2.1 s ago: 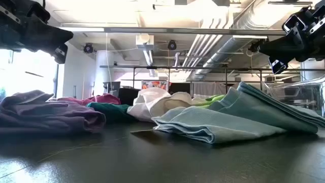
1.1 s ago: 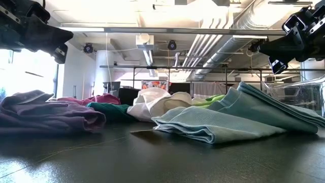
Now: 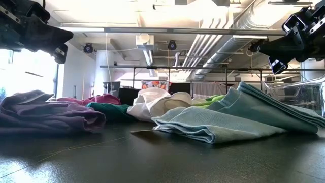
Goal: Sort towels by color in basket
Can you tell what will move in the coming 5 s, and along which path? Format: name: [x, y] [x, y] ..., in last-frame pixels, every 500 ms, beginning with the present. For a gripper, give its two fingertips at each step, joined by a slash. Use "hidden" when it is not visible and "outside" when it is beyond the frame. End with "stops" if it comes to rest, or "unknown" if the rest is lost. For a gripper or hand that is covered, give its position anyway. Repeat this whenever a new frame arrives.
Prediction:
left gripper: [73, 34]/[71, 37] [73, 30]/[71, 32] [76, 7]/[74, 9] [90, 15]/[88, 18] [91, 18]/[89, 21] [92, 24]/[90, 27] [92, 25]/[90, 27] [92, 25]/[90, 28] [92, 25]/[90, 28] [92, 25]/[90, 28] [90, 21]/[88, 24]
right gripper: [258, 47]/[259, 50] [258, 47]/[259, 50] [258, 47]/[259, 50] [258, 47]/[259, 50] [256, 39]/[257, 41] [250, 39]/[251, 41] [244, 54]/[244, 56] [238, 70]/[237, 70] [238, 92]/[234, 91] [236, 107]/[232, 105] [233, 91]/[231, 91]

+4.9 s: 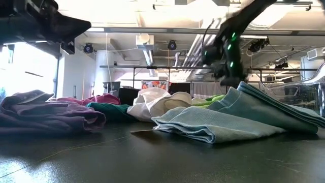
dark teal towel: hidden [209, 48] [163, 47] [151, 50] [151, 53] [150, 57] [108, 38] [55, 13] [10, 18] hidden hidden
left gripper: [91, 24]/[89, 26] [85, 5]/[83, 8] outside outside outside [154, 38]/[151, 34] outside outside outside outside outside
right gripper: [235, 100]/[233, 99] [216, 34]/[217, 36] [174, 22]/[176, 25] [160, 18]/[161, 21] [154, 14]/[155, 17] [147, 9]/[149, 12] outside outside outside outside outside

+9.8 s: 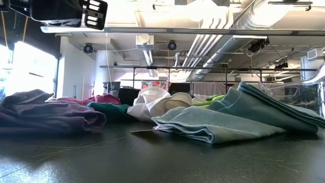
black towel: hidden hidden hidden hidden [277, 38] [219, 55] [161, 72] [169, 62] [177, 67] [179, 67] [181, 68]
left gripper: outside outside outside outside outside outside [135, 5]/[129, 13] [153, 1]/[148, 7] [187, 0]/[181, 4] [195, 2]/[190, 6] [196, 7]/[193, 10]

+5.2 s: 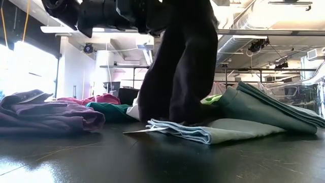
black towel: [182, 67] [151, 52] [131, 23] [17, 19] hidden [10, 60] [14, 57] [18, 68] [18, 69] [21, 65] [36, 46]
right gripper: outside outside [185, 5]/[193, 21] [185, 15]/[193, 27] [185, 15]/[193, 27] [185, 16]/[193, 27] [179, 24]/[189, 34] [174, 24]/[183, 34] [171, 18]/[179, 28] stops

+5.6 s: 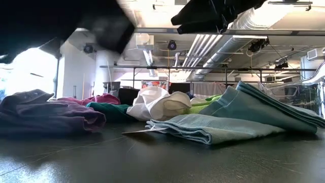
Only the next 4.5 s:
black towel: [53, 23] [23, 25] [12, 26] [4, 54] [3, 68] [3, 73] [4, 73] hidden hidden [2, 74]
right gripper: [172, 21]/[178, 31] [174, 28]/[180, 36] [174, 27]/[179, 35] [173, 24]/[179, 33] [170, 27]/[177, 36] [168, 30]/[175, 38] [168, 30]/[175, 38] [165, 25]/[173, 33] stops

